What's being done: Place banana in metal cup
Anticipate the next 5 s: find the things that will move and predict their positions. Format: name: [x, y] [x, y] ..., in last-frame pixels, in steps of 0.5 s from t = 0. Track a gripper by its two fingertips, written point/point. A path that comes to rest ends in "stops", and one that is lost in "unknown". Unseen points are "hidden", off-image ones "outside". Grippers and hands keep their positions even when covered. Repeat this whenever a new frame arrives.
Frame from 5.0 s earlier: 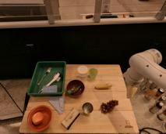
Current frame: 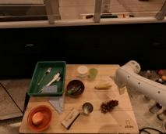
robot's right gripper: [121, 94]/[111, 78] [119, 94]/[110, 79] [118, 95]/[109, 80] [116, 96]/[108, 81] [115, 96]/[107, 82] stops

